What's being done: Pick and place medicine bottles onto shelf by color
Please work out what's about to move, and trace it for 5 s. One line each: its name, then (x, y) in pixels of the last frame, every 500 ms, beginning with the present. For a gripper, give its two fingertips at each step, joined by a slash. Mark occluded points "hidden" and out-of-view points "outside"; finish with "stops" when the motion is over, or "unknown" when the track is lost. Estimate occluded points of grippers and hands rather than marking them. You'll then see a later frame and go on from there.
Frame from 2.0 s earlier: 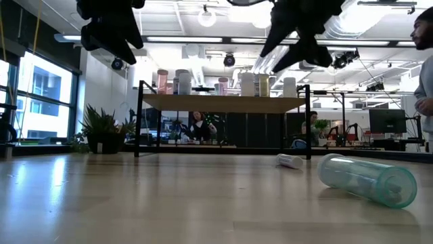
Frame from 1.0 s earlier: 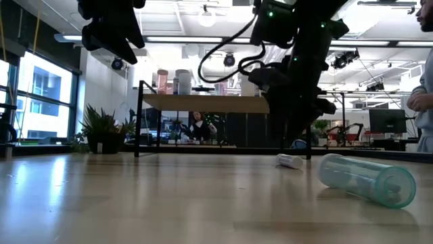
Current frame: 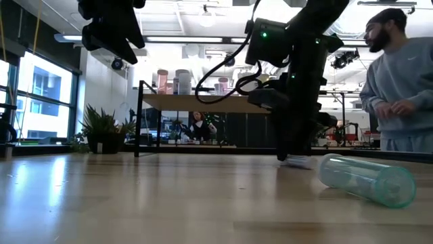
small white medicine bottle: (298, 162) (300, 162) (286, 148) (250, 114) (211, 53) hidden hidden hidden hidden hidden hidden
robot's left gripper: (138, 63)/(144, 50) (137, 63)/(144, 50) (137, 63)/(144, 50) (135, 51)/(141, 35) (132, 18)/outside (147, 11)/outside outside outside outside outside outside
robot's right gripper: (281, 160)/(288, 161) (282, 160)/(287, 161) (268, 146)/(273, 148) (234, 110)/(238, 113) (199, 52)/(203, 56) outside outside outside outside outside outside

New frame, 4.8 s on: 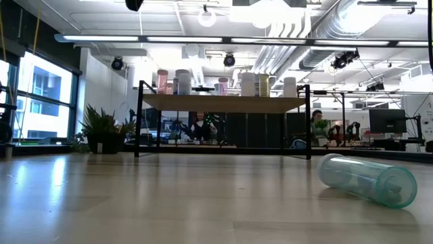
small white medicine bottle: hidden hidden (169, 5) (182, 12) (189, 9) (190, 8) (191, 9) (195, 10) (208, 16) (222, 25) (233, 52)
robot's left gripper: outside outside (176, 4)/outside (190, 17)/(190, 12) (195, 12)/(196, 7) (196, 11)/(197, 6) (196, 11)/(197, 7) (195, 16)/(196, 7) (191, 26)/(196, 17) (184, 40)/(191, 35) (179, 45)/(187, 42)
robot's right gripper: outside outside outside outside outside outside outside outside outside/(210, 3) (221, 12)/(223, 15) (232, 43)/(234, 44)

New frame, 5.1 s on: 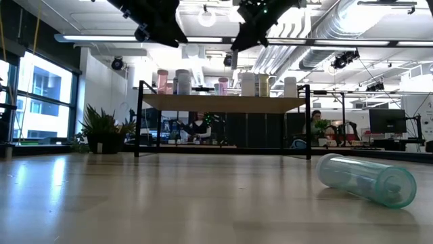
small white medicine bottle: (235, 59) (216, 57) (202, 65) (204, 74) (205, 80) (205, 83) stops
robot's right gripper: (231, 49)/(233, 50) (214, 44)/(215, 47) (200, 53)/(201, 54) (205, 63)/(206, 65) (204, 71)/(205, 72) (203, 74)/(205, 76) (200, 73)/(201, 75) (201, 78)/(202, 79) stops

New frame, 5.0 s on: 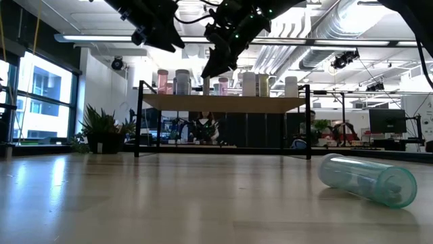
translucent teal pill bottle: (367, 180) (367, 180) (367, 180) (367, 180) (367, 180) (367, 180) (367, 180) (367, 180) (367, 180) (374, 181) (380, 181)
robot's left gripper: (175, 51)/(184, 47) (169, 50)/(177, 46) (152, 46)/(157, 42) (146, 39)/(144, 27) (125, 47)/(120, 33) (122, 42)/(114, 27) (119, 39)/(110, 23) stops
robot's right gripper: (202, 77)/(204, 78) (204, 60)/(206, 63) (213, 41)/(215, 45) (210, 18)/(212, 26) (229, 20)/(232, 28) (265, 32)/(269, 42) (309, 52)/(318, 62) (309, 55)/(326, 67) (308, 96)/(331, 104) (330, 152)/(357, 152) (342, 180)/(368, 177)

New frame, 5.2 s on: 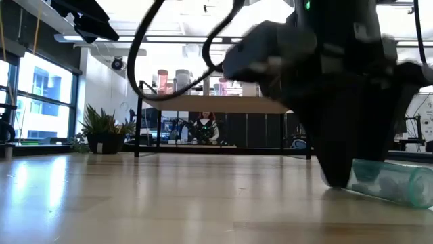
translucent teal pill bottle: (380, 181) (364, 171) (289, 115) (242, 49) hidden hidden hidden hidden hidden hidden hidden
robot's left gripper: (119, 39)/(110, 22) (119, 39)/(109, 23) (119, 39)/(110, 22) (122, 35)/(113, 17) outside outside outside outside outside outside outside
robot's right gripper: (341, 185)/(366, 182) (345, 190)/(357, 188) (262, 118)/(271, 120) (228, 35)/(235, 39) outside outside outside outside outside outside outside

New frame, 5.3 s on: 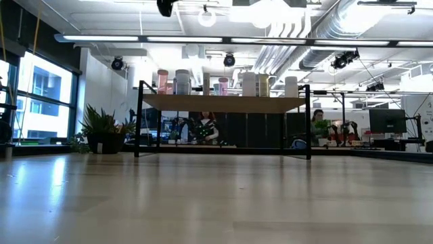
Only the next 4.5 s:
translucent teal pill bottle: hidden (196, 2) (195, 7) (195, 9) (195, 9) (195, 9) (195, 10) (195, 10) (201, 12) (216, 20)
robot's left gripper: outside (203, 6)/(204, 1) (200, 15)/(202, 11) (200, 16)/(202, 12) (200, 17)/(201, 13) (200, 17)/(201, 13) (200, 17)/(202, 13) (199, 19)/(201, 15) (195, 26)/(200, 18) (192, 28)/(198, 23)
robot's right gripper: outside outside outside outside/(195, 0) outside/(194, 2) outside/(193, 1) outside/(193, 1) outside/(194, 2) outside/(199, 5) (211, 9)/(214, 14)

